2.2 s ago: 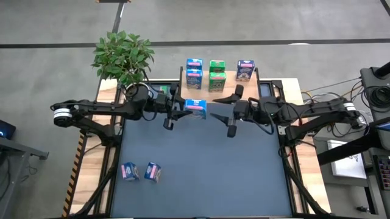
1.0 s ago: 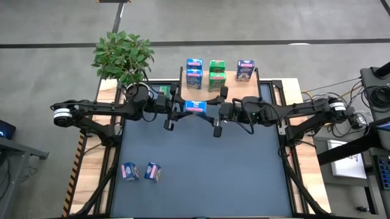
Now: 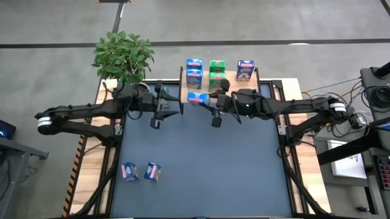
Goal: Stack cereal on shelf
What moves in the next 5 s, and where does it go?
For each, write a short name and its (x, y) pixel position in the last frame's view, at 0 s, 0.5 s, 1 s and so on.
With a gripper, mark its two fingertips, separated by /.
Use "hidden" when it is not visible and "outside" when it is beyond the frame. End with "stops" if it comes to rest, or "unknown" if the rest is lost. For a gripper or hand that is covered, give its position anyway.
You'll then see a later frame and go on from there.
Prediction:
light blue cereal box: (197, 99) (192, 92) (193, 92) stops
robot's left gripper: (181, 101)/(180, 111) (178, 105)/(177, 114) (178, 104)/(177, 114) (178, 106)/(177, 115) (178, 113)/(176, 123) stops
robot's right gripper: (200, 102)/(201, 95) (193, 94)/(195, 88) (192, 93)/(195, 86) (194, 92)/(197, 84) (196, 90)/(200, 81) (205, 95)/(205, 93) (204, 89)/(204, 89) (202, 82)/(202, 82) (195, 92)/(195, 92) (197, 91)/(197, 91) (200, 89)/(200, 89)

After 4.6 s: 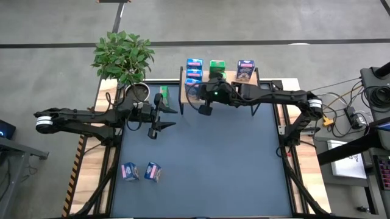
purple cereal box: (153, 172) (153, 172) (153, 172) (153, 172) (153, 172) (153, 172) hidden hidden (165, 168) (206, 135) (227, 105)
robot's left gripper: (178, 113)/(176, 122) (178, 113)/(176, 122) (178, 113)/(176, 122) (178, 108)/(179, 117) (172, 136)/(174, 142) (149, 157)/(158, 164) (146, 164)/(157, 172) (147, 166)/(155, 172) (153, 165)/(157, 170) (198, 131)/(199, 137) (219, 99)/(221, 106)
robot's right gripper: (198, 90)/(198, 90) (201, 88)/(201, 88) (198, 86)/(198, 86) (204, 86)/(204, 86) (216, 109)/(216, 109) (221, 112)/(221, 112) (222, 116)/(222, 116) (222, 117)/(222, 117) (231, 115)/(231, 115) (241, 119)/(241, 119) (248, 128)/(248, 127)

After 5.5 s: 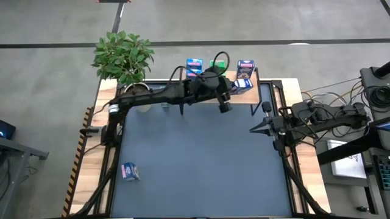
robot's left gripper: (233, 83)/(235, 89) (236, 82)/(238, 87) (236, 84)/(238, 90) (236, 84)/(239, 90) (239, 84)/(241, 92) (240, 81)/(243, 88) (239, 79)/(242, 86) (239, 80)/(242, 87) (235, 94)/(236, 103) (224, 113)/(224, 119) (207, 120)/(208, 125)
robot's right gripper: (250, 131)/(250, 131) (253, 132)/(252, 131) (252, 132)/(252, 131) (252, 132)/(252, 131) (252, 132)/(252, 131) (252, 132)/(252, 131) (252, 132)/(252, 131) (252, 131)/(252, 131) (243, 120)/(243, 120) (236, 120)/(237, 120) (235, 110)/(235, 110)

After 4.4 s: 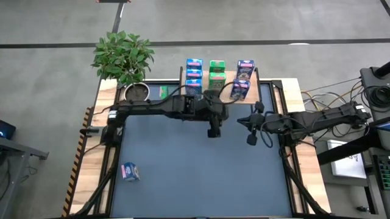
purple cereal box: (240, 89) (240, 89) (240, 89) (240, 89) (239, 89) (239, 89) (239, 89) (244, 83) stops
robot's left gripper: (226, 111)/(226, 117) (211, 120)/(211, 125) (195, 120)/(196, 125) stops
robot's right gripper: (237, 121)/(237, 121) (235, 113)/(235, 113) (232, 100)/(232, 100) (236, 91)/(236, 91) (241, 85)/(242, 79) (239, 89)/(240, 78) (239, 87)/(240, 81) (244, 81)/(245, 76) (244, 80)/(244, 75) (243, 80)/(244, 73) (244, 77)/(245, 69)

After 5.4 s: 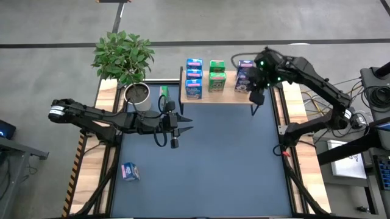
dark blue cereal box: (130, 172) (130, 172) (130, 172) (130, 172) (130, 172) hidden hidden hidden (144, 167) (167, 150) (191, 134)
robot's left gripper: (192, 121)/(193, 126) (192, 121)/(193, 126) (192, 122)/(193, 127) (189, 124)/(190, 128) (167, 155)/(170, 158) (125, 166)/(135, 168) (121, 165)/(133, 168) (122, 168)/(131, 170) (137, 163)/(143, 166) (177, 147)/(179, 155) (195, 126)/(195, 134)
robot's right gripper: (246, 88)/(246, 84) (249, 84)/(249, 84) (247, 86)/(247, 86) (240, 96)/(240, 96) (232, 111)/(232, 111) (231, 112)/(231, 112) (231, 112)/(231, 112) (232, 113)/(232, 113) (232, 113)/(232, 113) (237, 115)/(237, 115) (242, 125)/(242, 125)

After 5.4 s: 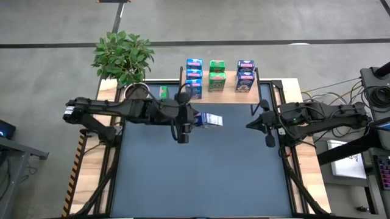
dark blue cereal box: (209, 120) (217, 103) (226, 94) (232, 92) (233, 93) (233, 94) (233, 93) (234, 93) (235, 92) (237, 92) (239, 92)
robot's left gripper: (202, 115)/(202, 123) (207, 99)/(208, 107) (219, 87)/(219, 95) (228, 86)/(229, 93) (229, 89)/(229, 96) (228, 90)/(229, 97) (228, 90)/(229, 98) (231, 87)/(232, 97) (232, 85)/(233, 95) (233, 84)/(235, 93) (224, 89)/(225, 99)

